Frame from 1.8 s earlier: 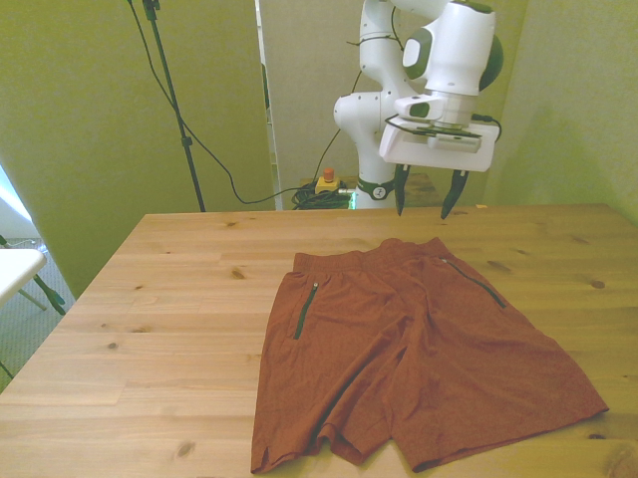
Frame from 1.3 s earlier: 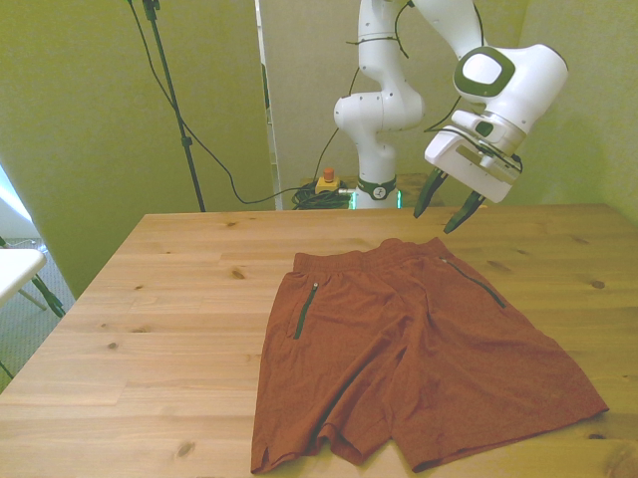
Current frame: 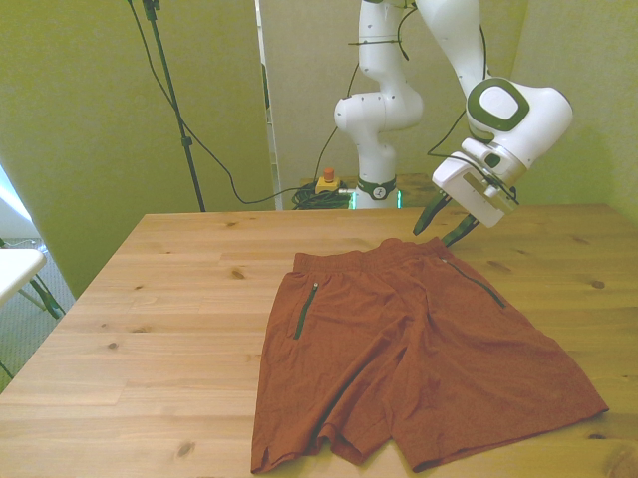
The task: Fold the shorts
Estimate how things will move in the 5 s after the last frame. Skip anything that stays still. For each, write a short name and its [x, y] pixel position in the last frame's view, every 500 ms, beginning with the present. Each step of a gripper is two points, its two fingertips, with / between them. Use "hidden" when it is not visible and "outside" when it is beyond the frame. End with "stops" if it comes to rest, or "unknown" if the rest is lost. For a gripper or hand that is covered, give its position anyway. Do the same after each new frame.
rust orange shorts: [409, 361] [409, 361] [410, 360] [414, 358] [419, 350] [405, 347] [390, 350] stops
gripper: [418, 232]/[440, 247] [422, 239]/[435, 248] [431, 246]/[437, 250] [459, 225]/[459, 225] [437, 198]/[437, 198] [392, 197]/[392, 197] [334, 239]/[334, 239] [322, 250]/[328, 250] [318, 234]/[341, 235] [400, 235]/[435, 247] [483, 269]/[505, 281]

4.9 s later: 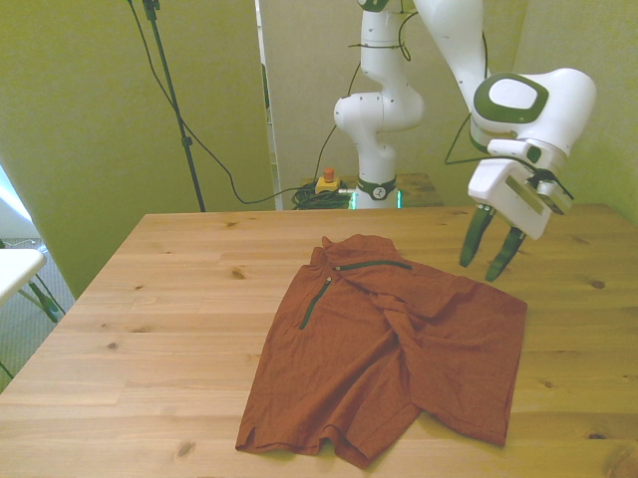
rust orange shorts: [386, 352] [386, 352] [386, 352] [386, 352] [386, 352] [386, 352] [386, 352] [385, 352] [376, 353] [366, 356] [356, 359]
gripper: [467, 262]/[491, 276] [503, 280]/[521, 291] [494, 294]/[513, 305] [475, 305]/[500, 317] [481, 311]/[503, 321] [506, 323]/[517, 328] [513, 329]/[515, 330] [514, 327]/[514, 327] [479, 303]/[479, 303] [390, 301]/[390, 301] [321, 349]/[321, 349]

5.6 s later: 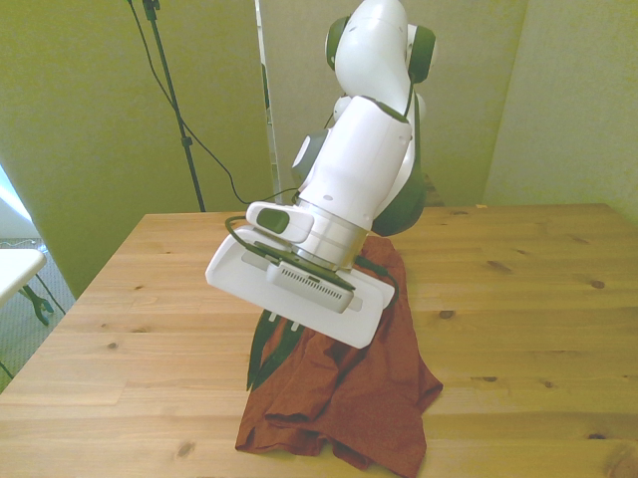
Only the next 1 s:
gripper: [251, 387]/[251, 387] [296, 365]/[315, 369] [376, 223]/[415, 218]

